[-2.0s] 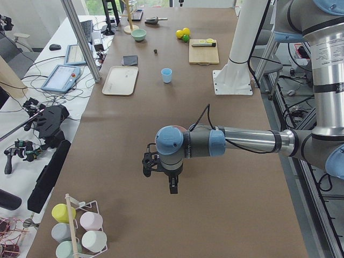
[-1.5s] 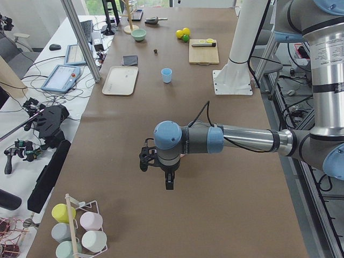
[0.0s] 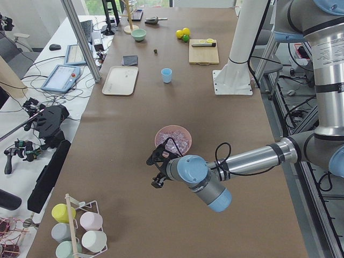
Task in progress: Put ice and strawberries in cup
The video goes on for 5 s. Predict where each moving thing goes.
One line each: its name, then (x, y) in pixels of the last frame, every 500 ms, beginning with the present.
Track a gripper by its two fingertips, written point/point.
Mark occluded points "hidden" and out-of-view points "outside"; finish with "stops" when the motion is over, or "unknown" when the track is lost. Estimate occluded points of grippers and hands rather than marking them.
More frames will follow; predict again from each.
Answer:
robot's left gripper: (154, 179)/(166, 163) (151, 175)/(158, 157) (154, 154)/(159, 138) (154, 146)/(163, 134) (158, 143)/(170, 133) (165, 148)/(176, 138) (168, 149)/(179, 139) (168, 152)/(179, 141) (171, 150)/(181, 139) (172, 152)/(182, 142) (172, 152)/(181, 142)

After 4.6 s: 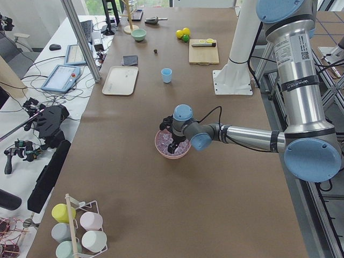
clear ice cube: (169, 148) (169, 148) (169, 148) (169, 148) (165, 143) (157, 132) hidden hidden hidden (164, 71) hidden
robot's left gripper: (172, 153)/(182, 142) (172, 152)/(181, 143) (172, 152)/(180, 144) (173, 150)/(178, 145) (170, 147)/(174, 142) (161, 133)/(165, 128) (152, 108)/(156, 102) (154, 87)/(156, 81) (159, 74)/(160, 69) (163, 71)/(165, 66) (166, 71)/(167, 65)

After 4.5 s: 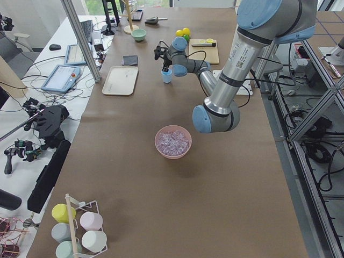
robot's left gripper: (163, 71)/(164, 66) (166, 70)/(167, 65) (166, 71)/(167, 66) (168, 71)/(169, 66) (167, 74)/(170, 63) (166, 79)/(169, 69) (161, 98)/(167, 89) (158, 127)/(168, 118) (165, 145)/(175, 135) (174, 148)/(184, 139) (178, 149)/(186, 141)

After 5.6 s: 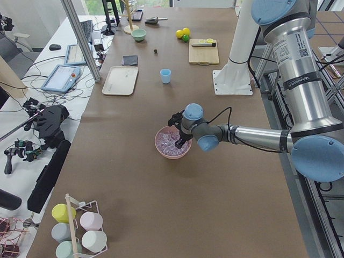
clear ice cube: (178, 147) (179, 146) (179, 146) (180, 145) hidden hidden hidden hidden (164, 71) hidden hidden
robot's left gripper: (179, 148)/(186, 141) (181, 147)/(187, 141) (182, 147)/(187, 142) (183, 145)/(186, 142) (181, 137)/(184, 134) (167, 110)/(169, 106) (165, 81)/(166, 77) (166, 68)/(167, 65) (163, 70)/(164, 67) (164, 69)/(165, 66) (165, 73)/(167, 64)

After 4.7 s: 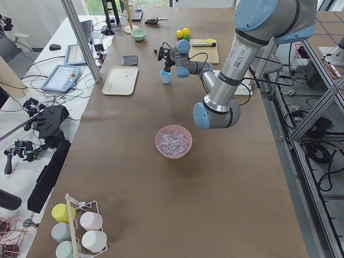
robot's left gripper: (165, 70)/(166, 66) (165, 75)/(168, 64) (159, 86)/(163, 75) (147, 117)/(157, 106) (146, 154)/(158, 141) (156, 173)/(168, 159) (159, 177)/(170, 162) stops
robot's right gripper: (177, 2)/outside (177, 2)/outside (176, 2)/outside (173, 2)/outside (166, 9)/(165, 6) (159, 28)/(159, 23) (158, 43)/(158, 37) (157, 49)/(157, 42) (154, 52)/(155, 46) (155, 53)/(155, 48) (155, 54)/(156, 50)

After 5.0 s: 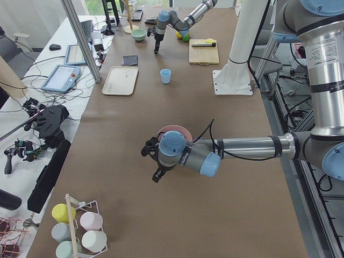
small dark strawberry: (155, 52) (154, 50) (155, 53) (159, 60) (164, 68) hidden hidden hidden hidden hidden hidden
robot's left gripper: (158, 178)/(169, 163) (158, 178)/(170, 163) (158, 178)/(170, 163) (158, 177)/(170, 162) (159, 177)/(170, 162) (159, 178)/(171, 163) (162, 182)/(173, 167) (168, 186)/(177, 169) (170, 185)/(180, 168) (169, 189)/(180, 172) (169, 190)/(181, 172)
robot's right gripper: (155, 54)/(156, 50) (155, 52)/(155, 49) (154, 52)/(154, 50) (162, 64)/(163, 62) (166, 68)/(167, 66) (165, 67)/(166, 61) (165, 58)/(167, 53) (161, 43)/(163, 38) (161, 29)/(161, 23) (168, 15)/(166, 10) (177, 8)/(175, 3)

